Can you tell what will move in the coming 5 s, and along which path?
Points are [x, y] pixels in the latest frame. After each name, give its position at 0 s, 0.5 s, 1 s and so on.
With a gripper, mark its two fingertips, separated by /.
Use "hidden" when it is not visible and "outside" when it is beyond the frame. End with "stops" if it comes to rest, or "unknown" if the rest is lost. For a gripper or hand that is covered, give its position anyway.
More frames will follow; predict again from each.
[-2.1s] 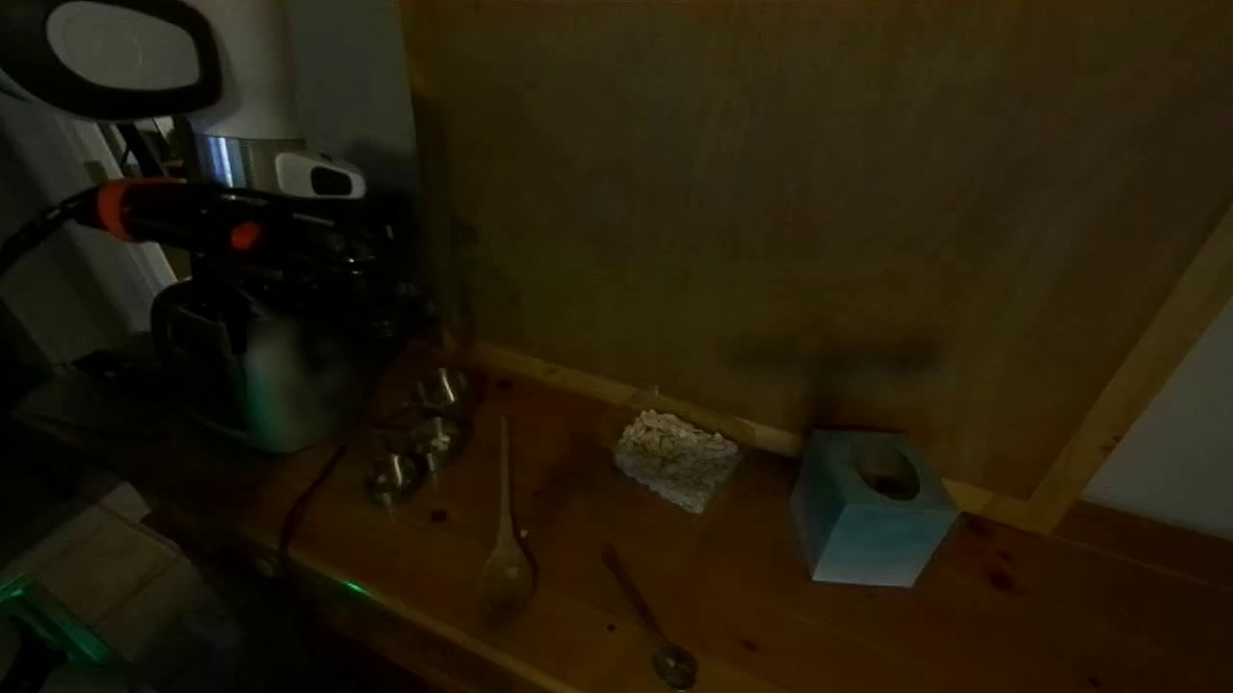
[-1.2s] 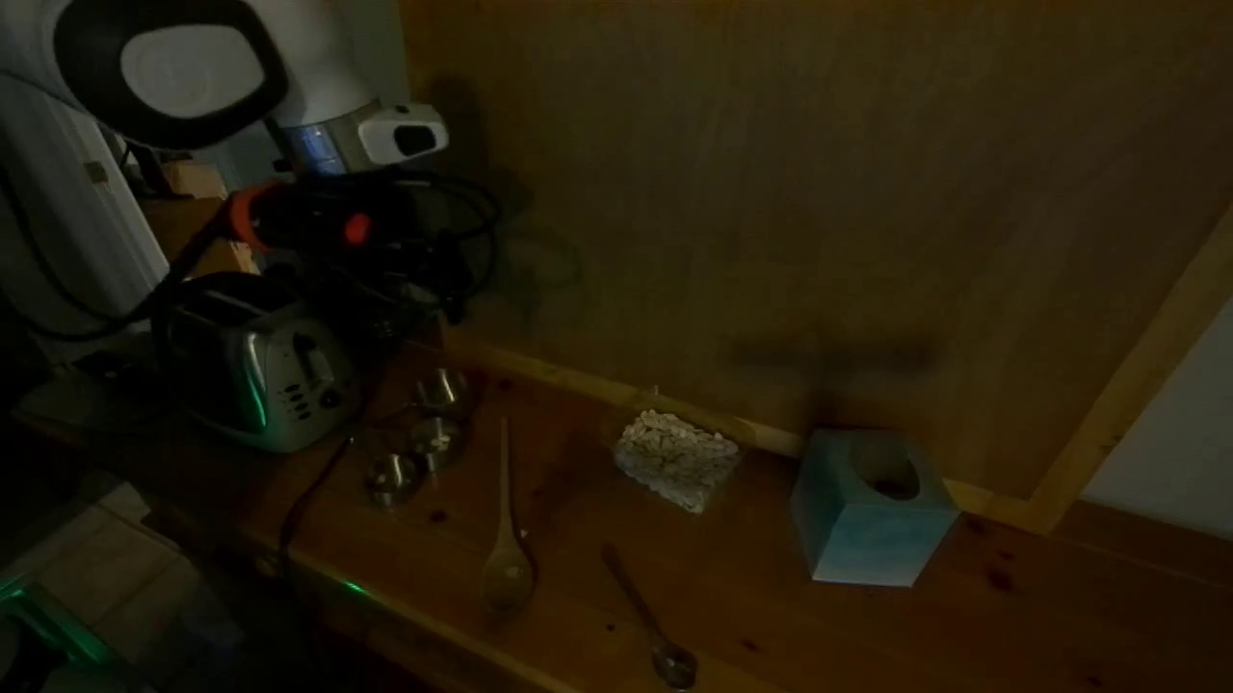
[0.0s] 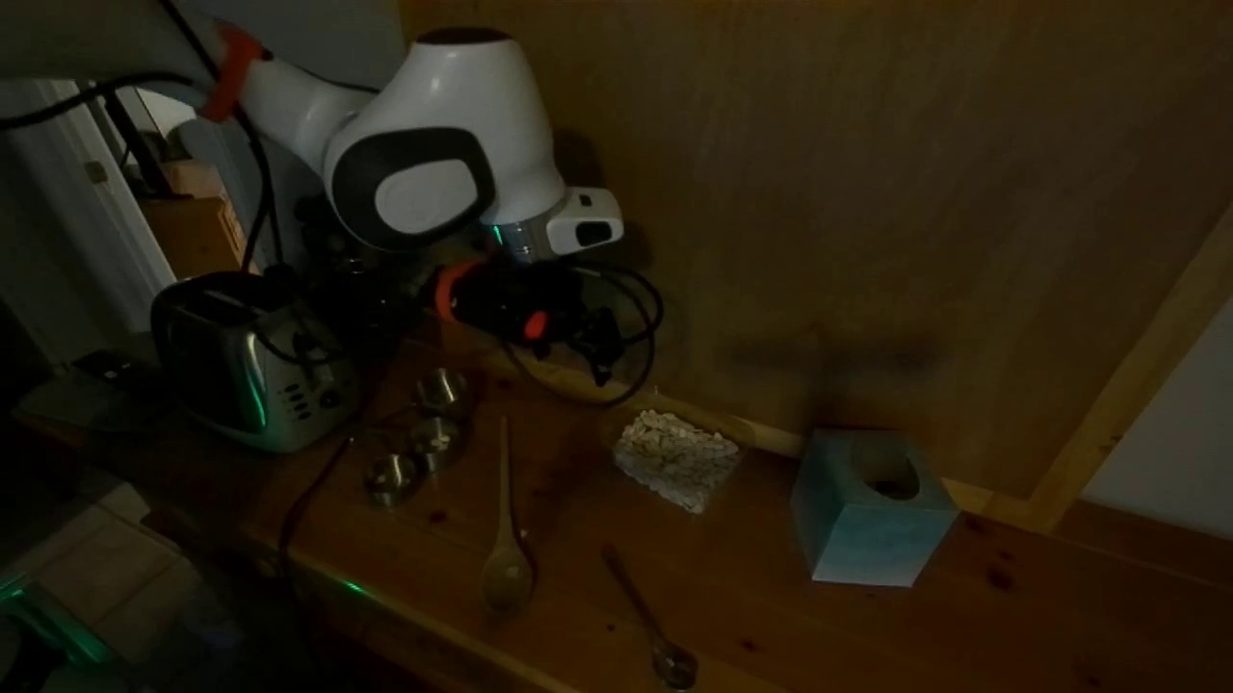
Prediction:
white bean: [669, 452] [669, 452] hidden hidden hidden hidden hidden hidden hidden [604, 447] [535, 502]
gripper: [603, 381]/[549, 359] [657, 415]/[602, 391] [685, 447]/[629, 421] [691, 466]/[637, 437] [683, 471]/[650, 452] [687, 479]/[643, 452] [677, 469]/[661, 459] [674, 453]/[673, 451] [670, 428]/[668, 427] [607, 451]/[605, 450] [536, 507]/[534, 505]

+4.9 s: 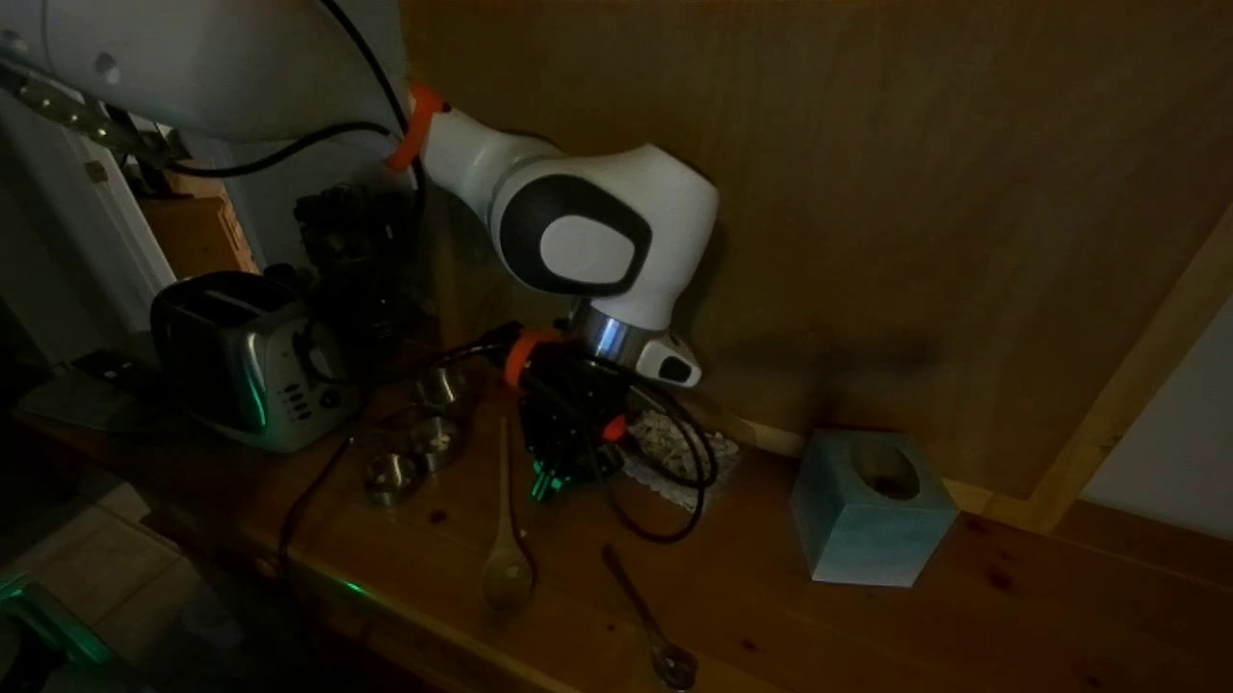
white bean: [539, 497] [507, 535] hidden hidden [541, 541] stops
gripper: [544, 499]/[542, 497] [509, 541]/[507, 539] [519, 560]/[511, 550] [530, 566]/[519, 553] [542, 552]/[526, 533] [617, 450]/[575, 415] [666, 392]/[613, 362] [697, 414]/[644, 385] [702, 437]/[648, 405] [698, 455]/[646, 422] [690, 464]/[650, 437]

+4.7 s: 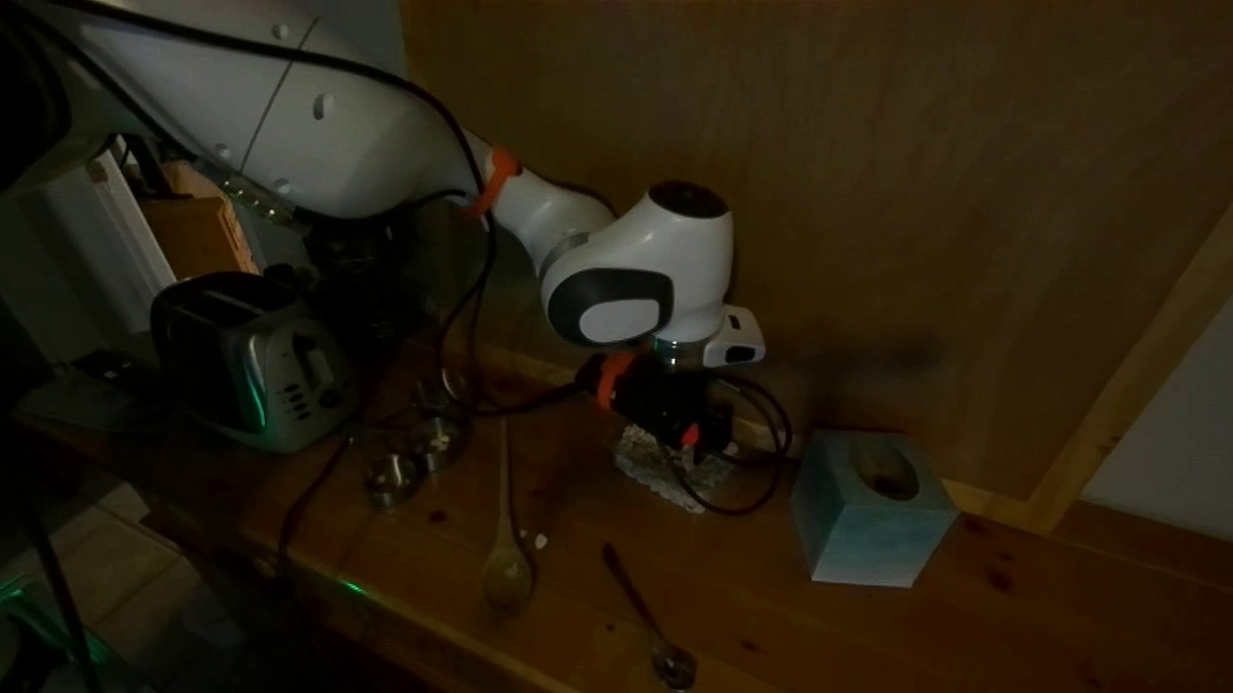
gripper: [698, 461]/[646, 427] [684, 463]/[656, 445] [671, 456]/[669, 454] [669, 450]/[667, 449] [678, 447]/[655, 432] [674, 447]/[658, 437] [667, 447]/[665, 446] [675, 431]/[674, 430] [696, 437]/[678, 425] [711, 461]/[668, 431] [706, 467]/[671, 441]

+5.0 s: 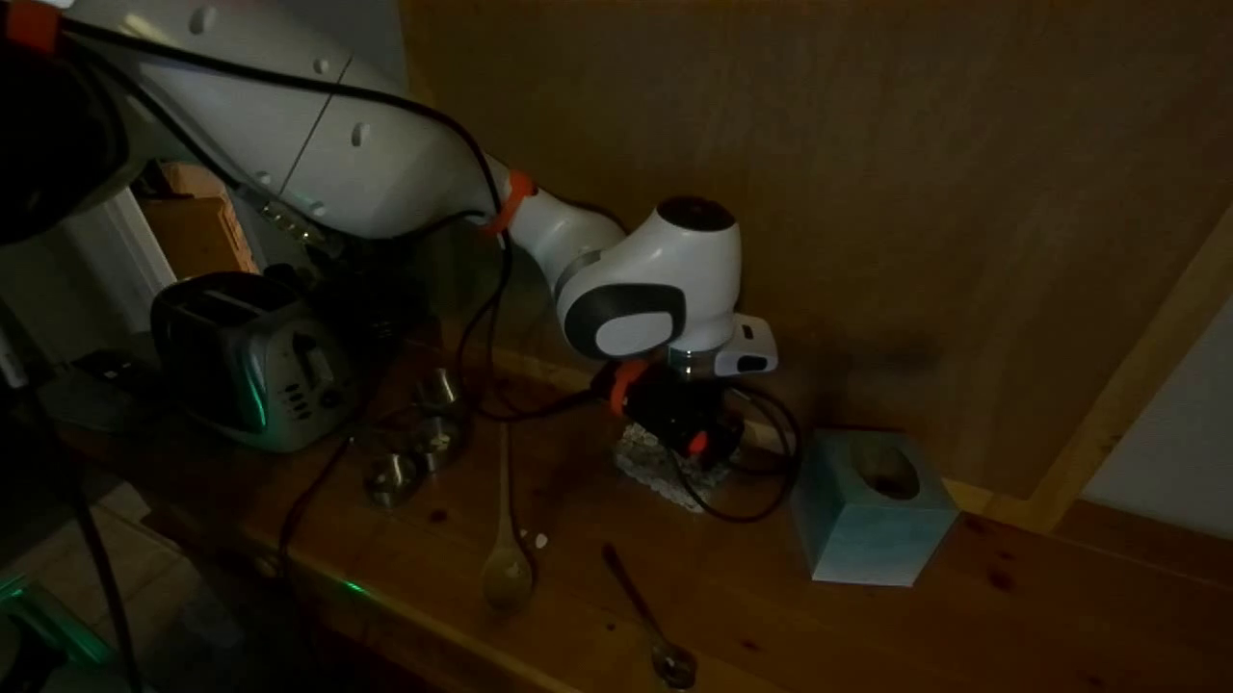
small clump of white beans: hidden hidden hidden hidden [672, 420] [625, 449] [598, 464] [569, 489] [536, 525] [515, 548] [499, 564]
gripper: [706, 467]/[671, 441] [697, 459]/[685, 451] [696, 458]/[686, 451] [695, 441]/[690, 438] [686, 423]/[681, 419] [636, 455]/[631, 451] [597, 474]/[592, 470] [577, 495]/[572, 490] [545, 529]/[539, 524] [508, 560]/[502, 554] [495, 570]/[489, 565]

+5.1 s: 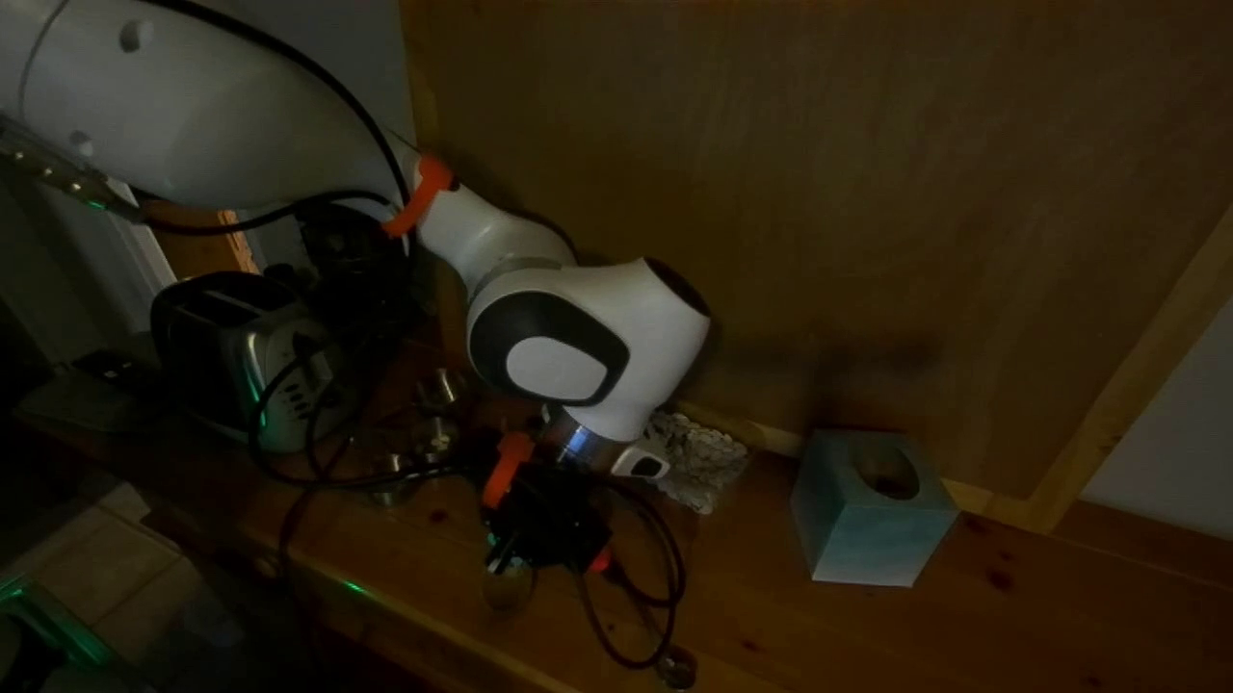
gripper: [499, 571]/[493, 566] [524, 570]/[518, 566] [535, 580]/[507, 557] [552, 580]/[492, 534] [527, 550]/[462, 509] [529, 508]/[460, 487] [521, 493]/[452, 478] [528, 478]/[458, 474] [533, 472]/[466, 475] [525, 478]/[474, 482] [529, 475]/[479, 482]

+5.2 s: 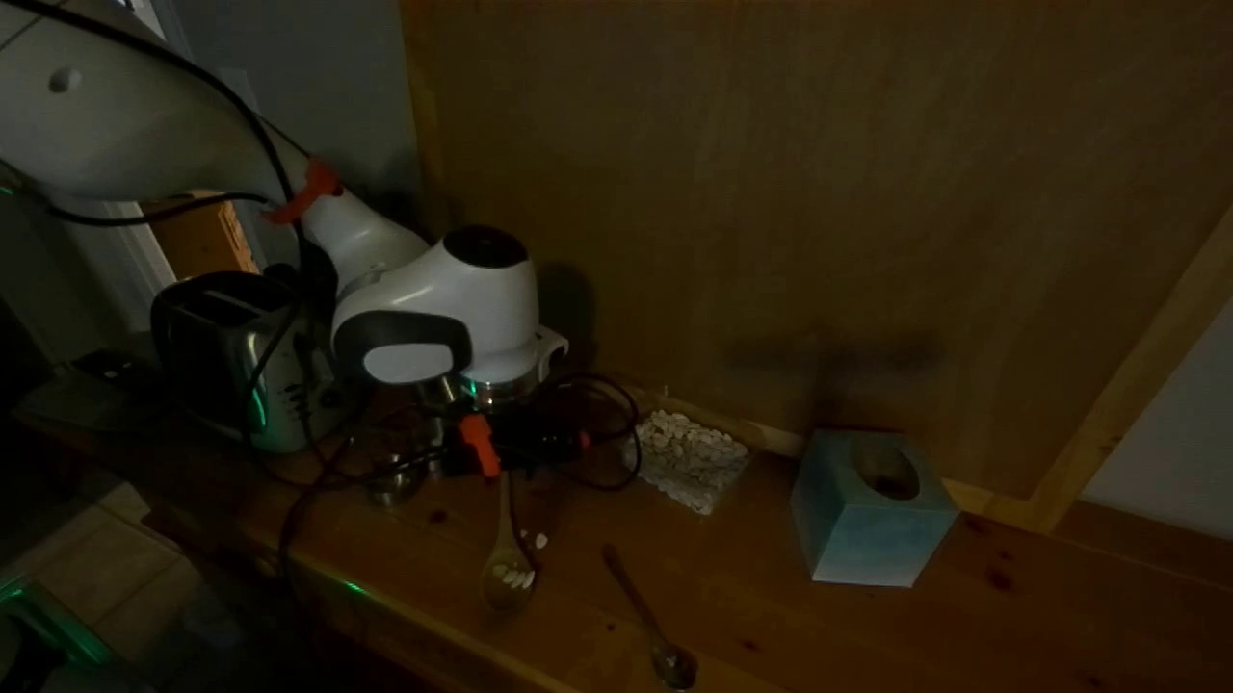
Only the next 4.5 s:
wooden spoon: [507, 535] [516, 530] [516, 519] [496, 485] [473, 448] [444, 422] [442, 414] [430, 398] [416, 388] [405, 382]
small clump of white beans: [512, 576] [529, 577] [530, 566] [512, 529] [492, 489] [465, 467] [464, 458] [453, 436] [439, 422] [428, 416]
gripper: [528, 475]/[491, 480] [515, 474]/[505, 476] [513, 469]/[503, 471] [501, 434]/[491, 437] [471, 405]/[460, 408] [439, 387]/[428, 389] [439, 381]/[428, 384] [415, 355]/[405, 358] [400, 334]/[390, 336] [385, 326]/[375, 328]

